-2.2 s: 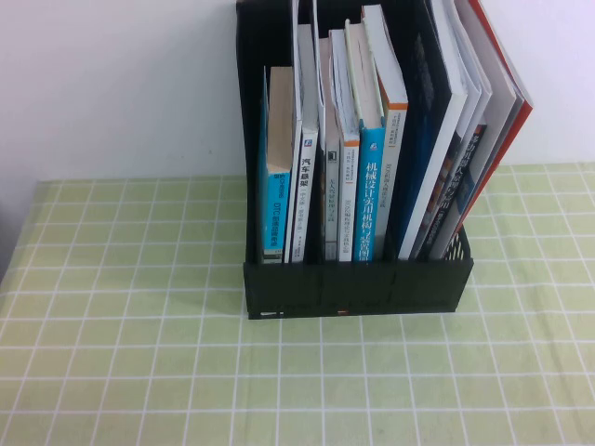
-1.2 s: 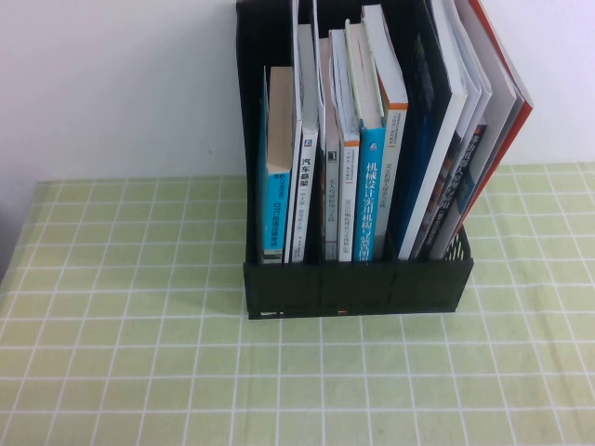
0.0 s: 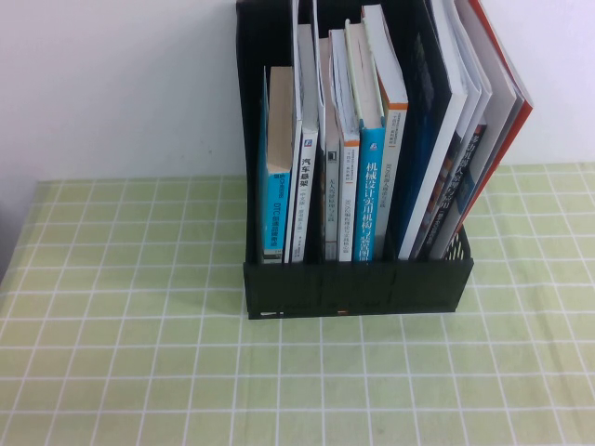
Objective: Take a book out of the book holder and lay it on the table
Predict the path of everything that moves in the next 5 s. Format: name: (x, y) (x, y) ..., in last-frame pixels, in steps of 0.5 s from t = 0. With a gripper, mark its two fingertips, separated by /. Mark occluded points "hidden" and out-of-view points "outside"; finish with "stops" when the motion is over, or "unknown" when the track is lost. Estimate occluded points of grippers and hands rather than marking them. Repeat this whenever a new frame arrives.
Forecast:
robot's left gripper: outside outside outside outside outside outside outside outside (69, 236)/(69, 236) (173, 113)/(174, 113) outside

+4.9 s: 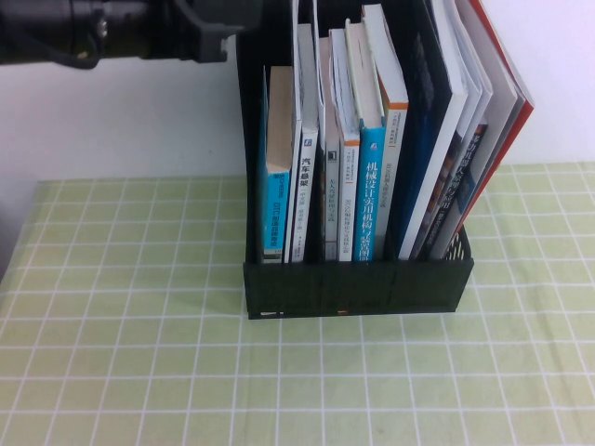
thin red and white book: (467, 136) (468, 136) (470, 136) (471, 136) (473, 132) (487, 107) (501, 112) (478, 208) (456, 285) (433, 336) (411, 387)
robot's left gripper: outside outside (487, 35)/(487, 35) (493, 41)/(493, 41) (493, 41)/(493, 41) (451, 38)/(451, 38) outside (157, 58)/(157, 58) (97, 206)/(97, 206) (91, 228)/(91, 228) (88, 228)/(88, 228)
robot's right gripper: outside (591, 208)/outside (565, 154)/(585, 149) (516, 136)/(534, 133) (483, 137)/(498, 133) (489, 79)/(490, 78) outside (543, 40)/(543, 38) (484, 254)/(484, 252) (391, 318)/(391, 316) (338, 427)/(338, 425)

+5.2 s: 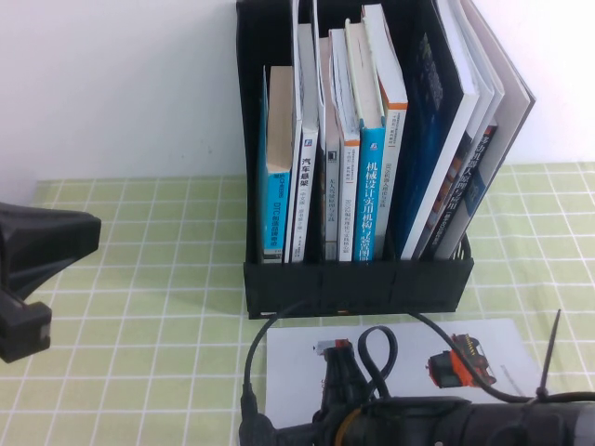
thin red and white book: (402, 407) (392, 399) stops
robot's left gripper: (86, 228)/(86, 228) (86, 231)/(86, 231) (60, 268)/(61, 269) outside outside outside outside outside outside stops
robot's right gripper: (331, 444)/(330, 442) (323, 437)/(322, 409) outside/(260, 430) (445, 319)/(445, 319) outside outside outside outside outside outside outside

